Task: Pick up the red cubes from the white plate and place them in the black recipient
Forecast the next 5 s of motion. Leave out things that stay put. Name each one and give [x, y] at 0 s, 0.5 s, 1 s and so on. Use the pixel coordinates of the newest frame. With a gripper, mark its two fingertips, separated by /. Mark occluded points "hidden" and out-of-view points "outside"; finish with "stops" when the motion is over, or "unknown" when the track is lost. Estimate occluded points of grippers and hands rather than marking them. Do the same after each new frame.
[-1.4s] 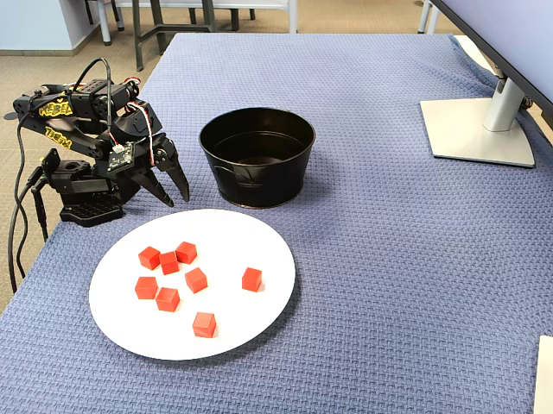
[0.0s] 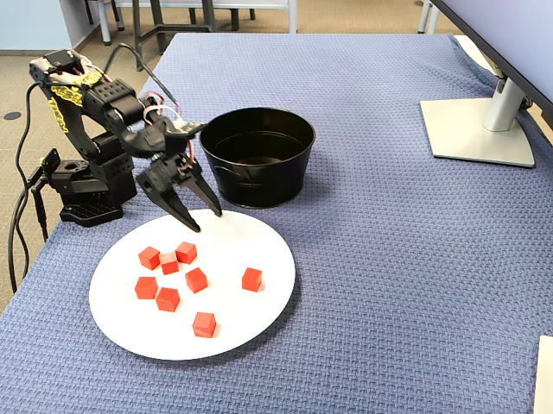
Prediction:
red cube: [251, 279] [252, 280] [253, 280] [252, 281] [251, 279] [246, 224] [241, 147] [245, 156] [249, 161] stops
gripper: [205, 234]/[216, 225] [235, 260]/[244, 251] [256, 284]/[265, 274] [249, 295]/[260, 285] [249, 297]/[252, 294] [245, 242]/[248, 240] [240, 114]/[242, 111] [244, 154]/[262, 133] [197, 275]/[219, 261] [187, 330]/[210, 314] [186, 343]/[210, 327]

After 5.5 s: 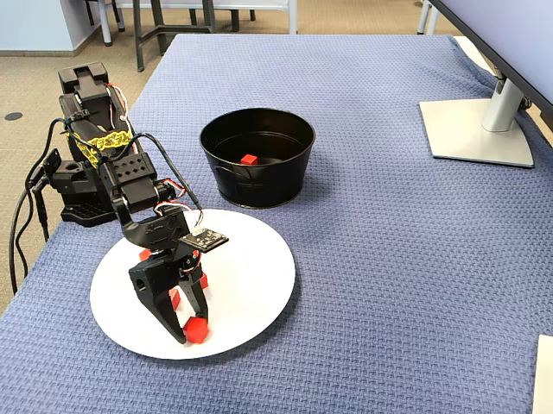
red cube: [196, 329] [216, 245] [236, 161] [256, 152] [262, 162] stops
gripper: [187, 347]/[196, 341] [190, 346]/[193, 344] [238, 192]/[241, 190] [251, 125]/[263, 110] [230, 190]/[255, 174] [213, 278]/[238, 263] [209, 312]/[231, 299] [205, 299]/[224, 287] [200, 296]/[218, 285] [192, 299]/[211, 288] [189, 298]/[200, 291]

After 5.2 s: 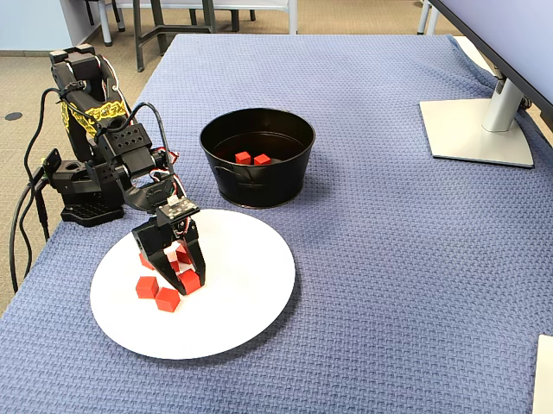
red cube: [262, 161] [262, 161] [265, 160] [272, 156] stops
red cube: [188, 281] [222, 196] [244, 142] [250, 165] stops
red cube: [168, 299] [168, 299] [168, 299] [167, 300] [166, 300] [166, 300] [166, 300] [165, 301] [176, 278] [237, 163] [255, 132]
gripper: [189, 296]/[192, 295] [227, 203]/[230, 201] [240, 121]/[243, 118] [227, 162]/[253, 148] [187, 253]/[210, 256] [163, 284]/[187, 289] [159, 294]/[180, 298] [158, 302]/[171, 304] [161, 297]/[164, 298] [235, 164]/[238, 163] [250, 127]/[269, 115]

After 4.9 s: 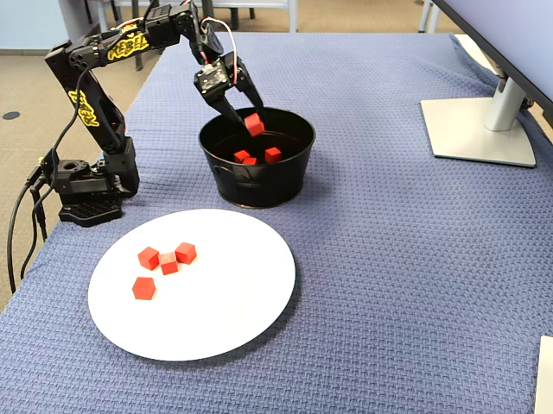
red cube: [254, 125] [261, 160] [262, 166] stops
red cube: [143, 288] [143, 288] [143, 288] [143, 288] [143, 288] [146, 287] [145, 287] [164, 257] [188, 219] [207, 188] hidden
gripper: [251, 127]/[258, 123] [230, 169]/[259, 158] [174, 245]/[198, 244] [151, 256]/[176, 256] [134, 270]/[160, 267] [130, 286]/[156, 281] [133, 295]/[152, 295] [130, 295]/[146, 295] [138, 288]/[141, 288] [222, 176]/[225, 174] [231, 138]/[250, 128]

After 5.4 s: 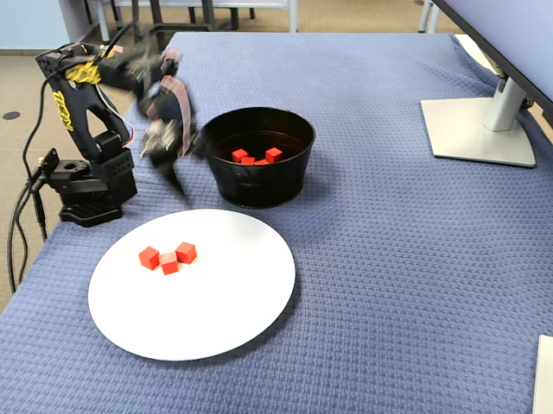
red cube: [186, 253] [186, 253] [186, 253] [186, 253] [186, 253] [190, 243] [213, 193] [236, 143] hidden hidden hidden
gripper: [196, 211]/[225, 202] [164, 256]/[190, 250] [161, 240]/[178, 243] [175, 247]/[191, 253] [178, 250]/[190, 254] [179, 255]/[190, 258] [187, 234]/[190, 235] [234, 142]/[236, 141] [219, 164]/[246, 157] [166, 244]/[194, 233] [159, 257]/[184, 247]

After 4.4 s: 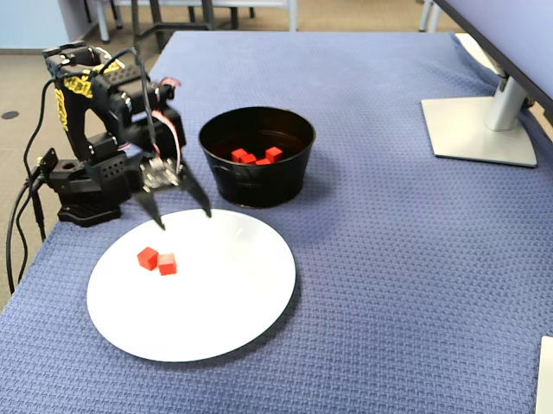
red cube: [249, 161] [249, 161] [249, 161] [249, 161] [249, 161] [249, 161] [249, 161] [247, 162] [239, 166] stops
red cube: [168, 264] [168, 264] [168, 264] [168, 264] [168, 264] [165, 264] [202, 196] [235, 146] [253, 160] stops
gripper: [169, 236]/[198, 227] [163, 255]/[189, 245] [153, 271]/[178, 264] [153, 275]/[176, 269] [153, 281]/[174, 276] [159, 277]/[164, 276] [177, 234]/[181, 233] [239, 140]/[243, 138] [208, 175]/[236, 166] [154, 238]/[170, 247] [153, 241]/[168, 249]

